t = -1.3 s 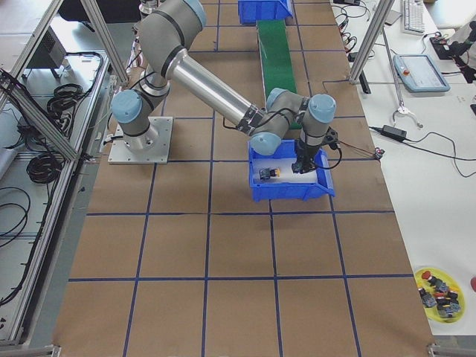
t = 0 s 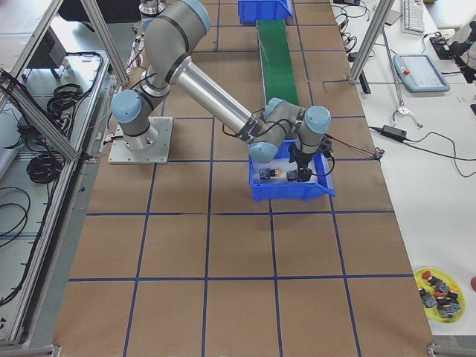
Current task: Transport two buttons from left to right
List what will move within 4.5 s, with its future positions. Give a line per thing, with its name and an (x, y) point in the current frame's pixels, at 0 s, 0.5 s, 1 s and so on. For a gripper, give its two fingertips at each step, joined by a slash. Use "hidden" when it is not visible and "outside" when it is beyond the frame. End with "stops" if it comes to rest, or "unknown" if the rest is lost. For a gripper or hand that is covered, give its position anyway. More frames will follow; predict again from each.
robot's right gripper: (292, 164)/(299, 181) (290, 147)/(298, 166) (284, 106)/(287, 125) (271, 62)/(269, 78) (257, 52)/(253, 67) (251, 49)/(248, 63) (251, 48)/(248, 63) (253, 49)/(251, 63) (256, 51)/(254, 65) (256, 51)/(255, 66)

